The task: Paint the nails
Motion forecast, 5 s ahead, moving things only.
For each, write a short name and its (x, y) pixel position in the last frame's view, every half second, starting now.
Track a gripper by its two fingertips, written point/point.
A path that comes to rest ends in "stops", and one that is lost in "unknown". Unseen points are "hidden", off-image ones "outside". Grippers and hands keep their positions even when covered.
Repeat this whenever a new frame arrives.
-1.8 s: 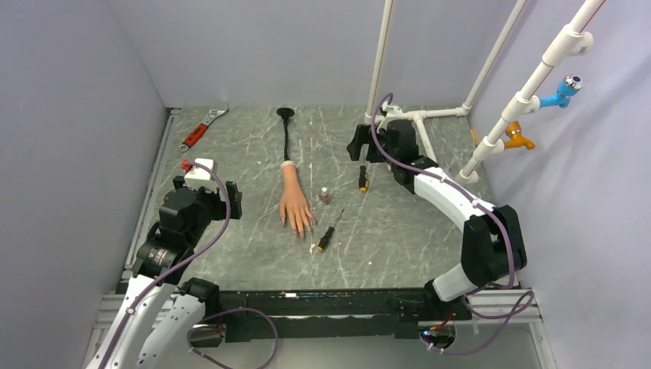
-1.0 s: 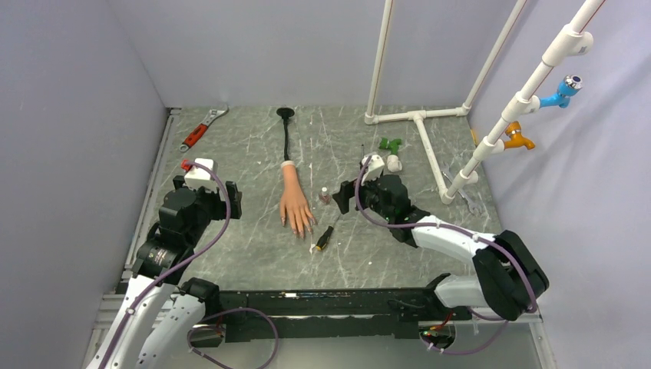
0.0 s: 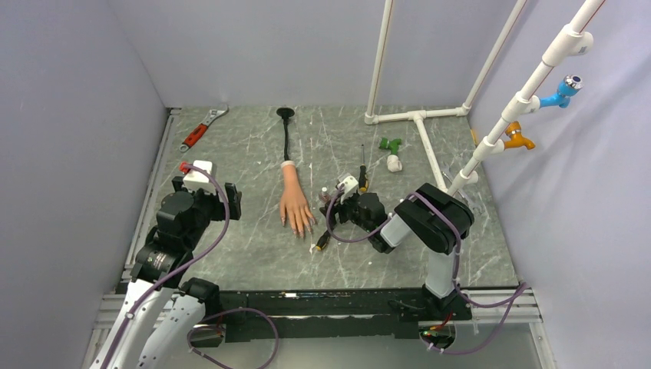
nail polish bottle with white cap: (324, 196) (324, 196) (322, 199) (317, 204) (308, 210) (294, 218) (288, 223) (288, 223) (288, 224) (286, 223) (283, 221)
robot's left gripper: (207, 187)/(239, 192) (208, 187)/(240, 192) (210, 188)/(242, 193) (245, 190)/(266, 207) (278, 208)/(284, 231) (284, 216)/(285, 234) (285, 216)/(287, 233) (287, 218)/(289, 234) (287, 221)/(289, 233) (285, 224)/(286, 227) (284, 223)/(284, 227)
robot's right gripper: (319, 209)/(335, 195) (319, 204)/(328, 196) (321, 200)/(325, 197) (314, 192)/(317, 187) (309, 226)/(309, 220) (296, 227)/(295, 221) (292, 231)/(291, 224) (292, 232)/(292, 225) (292, 234)/(291, 227) (291, 238)/(288, 216) (290, 235)/(288, 214)

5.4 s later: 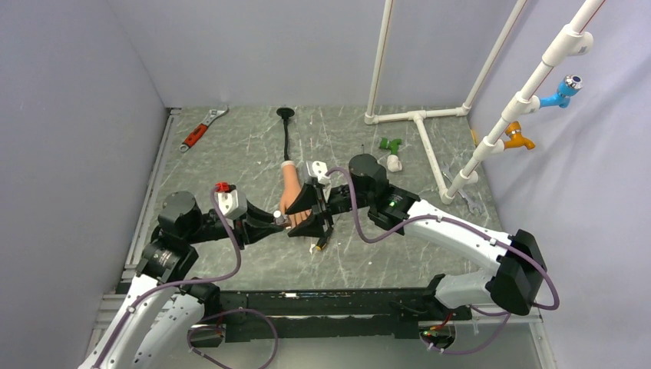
nail polish bottle with white cap: (280, 219) (278, 219) (277, 218) (276, 217) (278, 206) (286, 190) (298, 190) (301, 203) (302, 207) (300, 207) (296, 207)
robot's left gripper: (281, 221)/(282, 225) (280, 220)/(281, 224) (280, 220)/(281, 225) (278, 220)/(280, 224) (273, 207)/(280, 227) (269, 203)/(278, 223) (265, 195)/(277, 220) (281, 193)/(285, 220) (293, 192)/(293, 216) stops
robot's right gripper: (288, 234)/(284, 214) (282, 228)/(280, 217) (281, 226)/(280, 219) (280, 226)/(279, 218) (279, 223)/(278, 216) (290, 191)/(292, 185) (302, 196)/(304, 190) (306, 212)/(308, 205) (307, 216)/(307, 209) (304, 214)/(304, 206) (299, 215)/(299, 207)

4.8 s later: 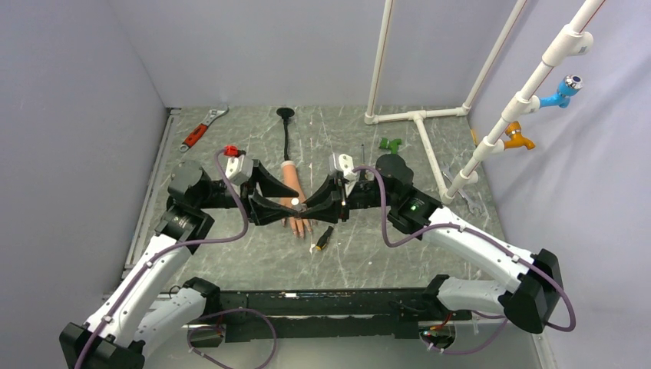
nail polish bottle with white cap: (297, 207) (295, 206) (292, 205) (291, 195) (294, 185) (299, 192) (303, 202) (303, 204) (302, 206) (301, 204) (298, 195)
robot's left gripper: (298, 194)/(297, 211) (297, 195)/(296, 211) (294, 202)/(294, 206) (293, 191)/(294, 194) (296, 178)/(298, 181) (287, 171)/(301, 199) (288, 192)/(291, 226) (304, 194)/(305, 218) (305, 196)/(305, 213) (305, 199)/(305, 206) (303, 195)/(303, 196)
robot's right gripper: (300, 214)/(300, 206) (296, 214)/(296, 207) (295, 215)/(294, 207) (292, 205)/(292, 198) (293, 193)/(295, 187) (296, 199)/(297, 191) (307, 211)/(306, 203) (309, 216)/(308, 209) (305, 215)/(304, 208) (304, 215)/(303, 208) (302, 206)/(302, 199)

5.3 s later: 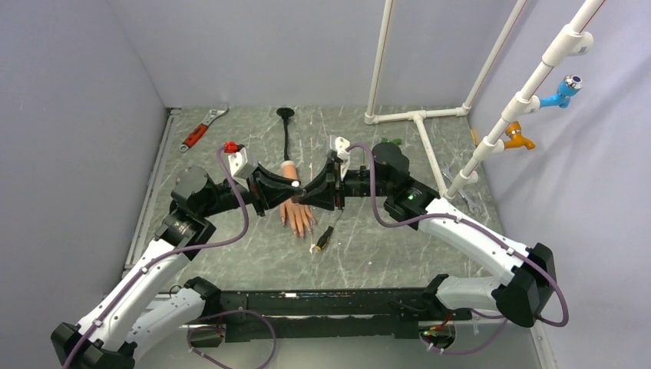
nail polish bottle with white cap: (297, 191) (298, 192) (301, 200) (298, 209) (294, 209) (290, 204) (286, 188) (283, 177) (289, 175) (293, 184) (290, 206)
robot's left gripper: (301, 187)/(301, 187) (294, 175)/(304, 198) (291, 185)/(294, 213) (296, 196)/(295, 215) (295, 197)/(294, 211) (295, 201)/(295, 205) (291, 183)/(292, 186) (283, 169)/(286, 174) (274, 167)/(290, 194) (280, 178)/(288, 208) (289, 186)/(291, 211)
robot's right gripper: (299, 198)/(300, 191) (299, 189)/(302, 182) (303, 205)/(303, 198) (302, 216)/(301, 208) (297, 217)/(295, 210) (295, 215)/(293, 208) (290, 197)/(291, 190) (283, 184)/(286, 177) (288, 178)/(291, 172) (296, 195)/(297, 188) (295, 214)/(294, 206)

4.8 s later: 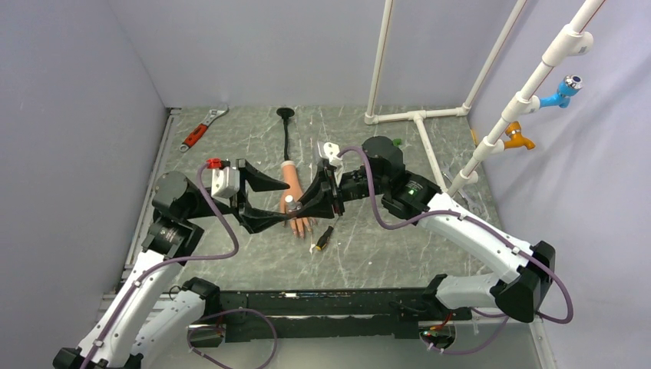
nail polish bottle with white cap: (291, 206) (287, 206) (285, 202) (284, 200) (284, 198) (282, 191) (280, 187) (278, 187) (278, 189) (284, 173) (287, 187)
robot's left gripper: (288, 186)/(290, 214) (291, 191)/(291, 208) (292, 196)/(292, 204) (293, 193)/(292, 206) (293, 195)/(293, 198) (290, 178)/(291, 181) (285, 169)/(291, 178) (277, 160)/(291, 186) (273, 160)/(288, 191) (273, 168)/(285, 196) (279, 179)/(283, 203)
robot's right gripper: (296, 213)/(295, 205) (292, 213)/(291, 206) (288, 210)/(287, 203) (287, 209)/(286, 202) (286, 208)/(285, 201) (283, 194)/(284, 187) (281, 189)/(283, 182) (281, 196)/(282, 189) (282, 199)/(284, 192) (287, 180)/(290, 174) (290, 196)/(291, 189)

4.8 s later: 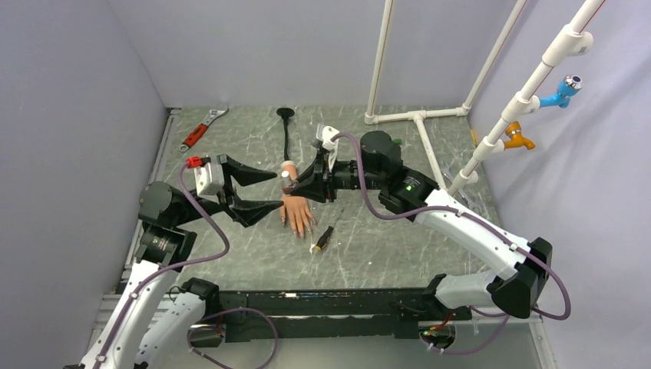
nail polish bottle with white cap: (287, 182) (287, 198) (285, 198) (284, 192) (282, 180) (282, 171) (294, 176) (298, 194) (296, 200) (293, 199) (291, 192)
robot's left gripper: (276, 174)/(283, 200) (285, 180)/(287, 199) (287, 185)/(287, 200) (287, 191)/(287, 192) (283, 171)/(283, 172) (278, 161)/(288, 174) (268, 162)/(282, 190) (285, 176)/(288, 205) (291, 183)/(291, 205) (298, 192)/(297, 207) (297, 190)/(297, 191)
robot's right gripper: (290, 191)/(292, 184) (291, 205)/(291, 197) (289, 205)/(289, 198) (288, 205)/(288, 198) (286, 188)/(288, 181) (285, 177)/(288, 171) (299, 179)/(303, 173) (302, 206)/(302, 199) (300, 208)/(300, 201) (297, 207)/(297, 200) (295, 201)/(295, 195)

